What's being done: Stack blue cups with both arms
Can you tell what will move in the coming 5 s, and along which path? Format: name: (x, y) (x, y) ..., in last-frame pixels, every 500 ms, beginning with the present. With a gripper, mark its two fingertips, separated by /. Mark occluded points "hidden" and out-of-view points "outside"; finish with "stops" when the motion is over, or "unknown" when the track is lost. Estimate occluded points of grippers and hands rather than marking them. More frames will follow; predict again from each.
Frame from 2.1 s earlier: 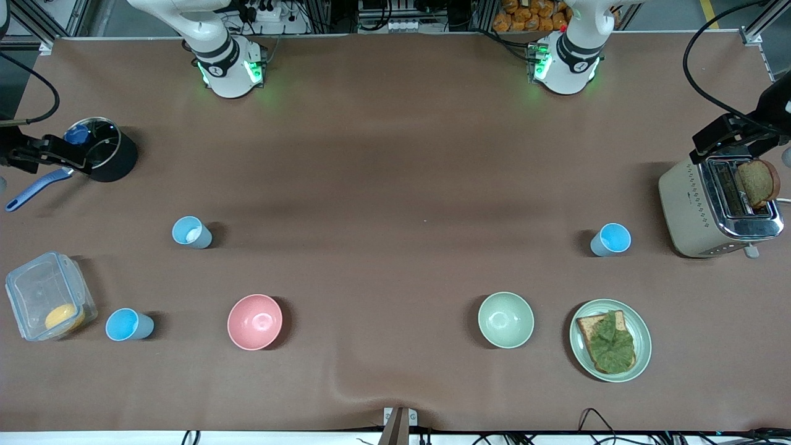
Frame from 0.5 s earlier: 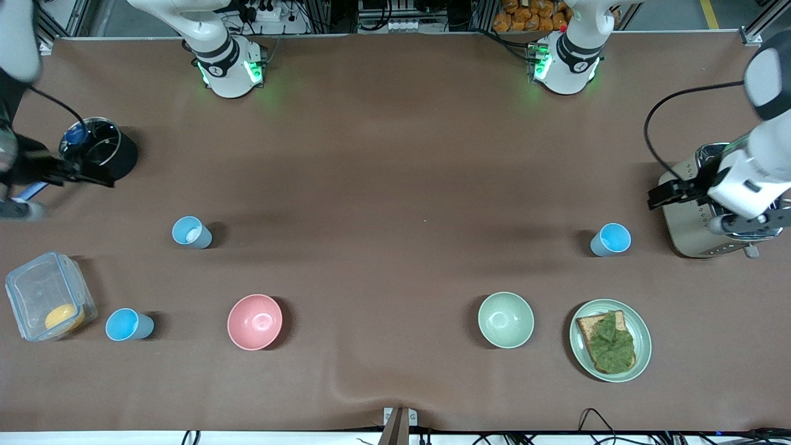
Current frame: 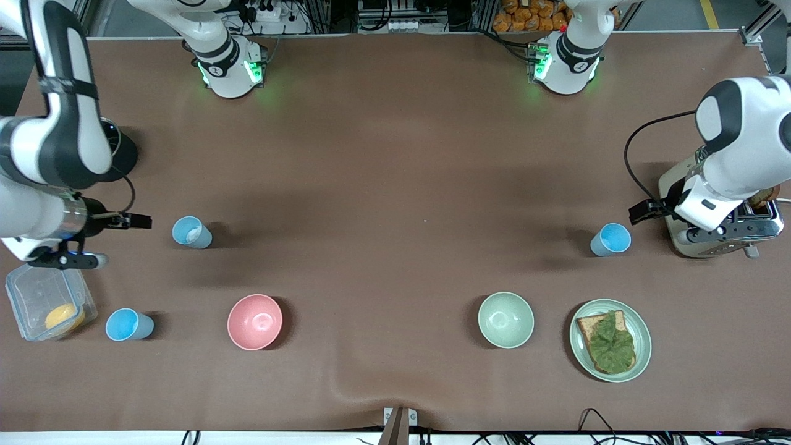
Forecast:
blue cup: (192, 232) (192, 232) (193, 232) (199, 230) (206, 228) (245, 225) (336, 223) (381, 224) stops
blue cup: (611, 240) (611, 240) (612, 240) (619, 244) (627, 247) (633, 249) (638, 248) (635, 246) (613, 244) (552, 230) (474, 213)
robot's left gripper: (634, 222)/(672, 217) (622, 235)/(657, 229) (614, 242)/(646, 237) (613, 241)/(631, 238) (630, 249)/(631, 249) (656, 250)/(658, 250) (657, 250)/(658, 250) (658, 247)/(659, 247) (629, 245)/(631, 245) (583, 235)/(584, 235) (505, 206)/(506, 206)
robot's right gripper: (108, 222)/(148, 224) (137, 236)/(172, 235) (144, 236)/(177, 234) (164, 229)/(182, 229) (181, 225)/(182, 225) (224, 224)/(225, 224) (333, 214)/(335, 214) (371, 217)/(372, 217) (366, 216)/(378, 221) (327, 219)/(360, 233) (242, 229)/(280, 241)

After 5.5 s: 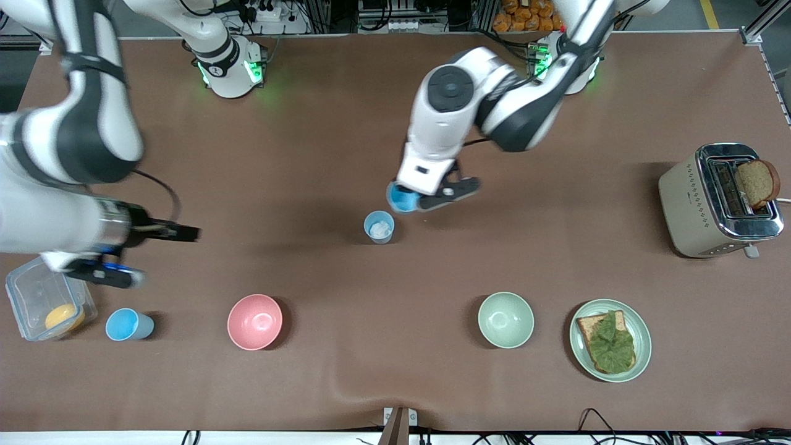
blue cup: (403, 197) (374, 217) stops
robot's left gripper: (417, 192)/(417, 192) (386, 214)/(387, 214) (386, 217)/(386, 217) (386, 216)/(387, 215) (388, 213)/(390, 212) (395, 227)/(421, 216) (542, 243)/(581, 220) (627, 223)/(672, 211) (675, 162)/(724, 152) (677, 150)/(726, 141) (670, 154)/(721, 148)
robot's right gripper: (154, 225)/(194, 233) (55, 199)/(100, 203) (38, 179)/(84, 184) (51, 175)/(99, 177) (52, 170)/(101, 172) stops

